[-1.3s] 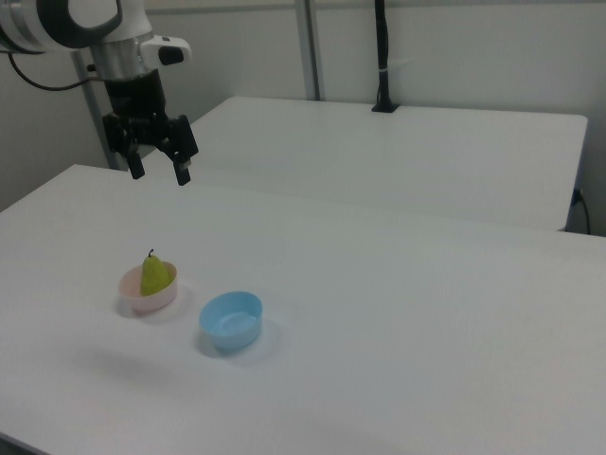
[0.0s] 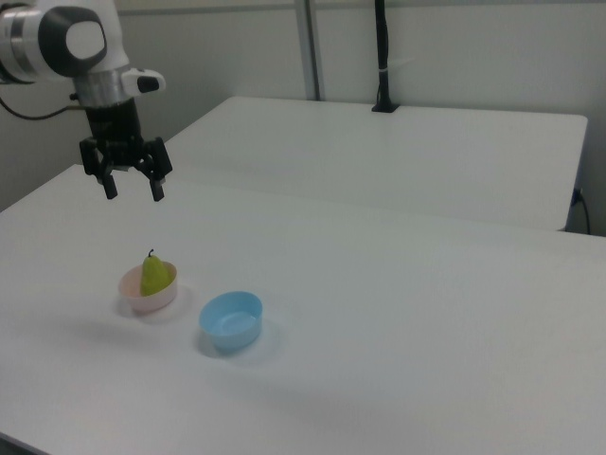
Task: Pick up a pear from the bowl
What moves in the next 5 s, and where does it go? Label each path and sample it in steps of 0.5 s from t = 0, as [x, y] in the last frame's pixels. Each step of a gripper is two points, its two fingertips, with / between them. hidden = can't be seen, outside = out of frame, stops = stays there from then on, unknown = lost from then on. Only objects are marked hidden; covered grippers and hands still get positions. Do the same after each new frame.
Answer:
green pear: [154, 277] [154, 277] [154, 277] [154, 276] [150, 266] [147, 256] [160, 243] [203, 240] [273, 280] [317, 316] [339, 348]
gripper: [158, 199]/[116, 198] [155, 237]/[115, 236] [163, 258]/[125, 258] [163, 276]/[129, 277] [161, 282]/[136, 282] [160, 274]/[135, 275] [161, 241]/[135, 241] [216, 235]/[188, 234] [293, 276]/[263, 272] [343, 333]/[313, 327] [356, 341]/[317, 332]

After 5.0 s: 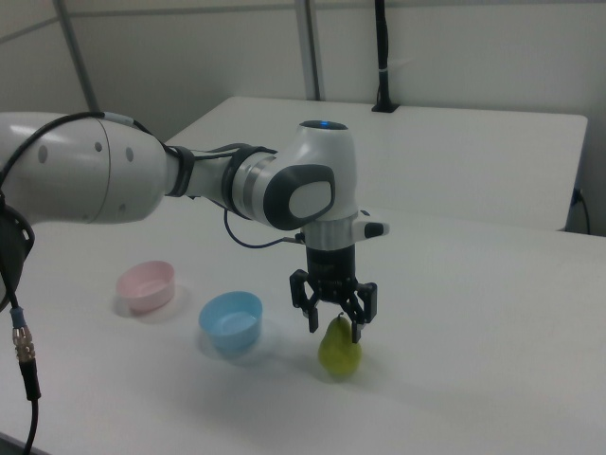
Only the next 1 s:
gripper: [356, 340]/[317, 331] [302, 271]/[258, 265] [209, 198]/[166, 196]

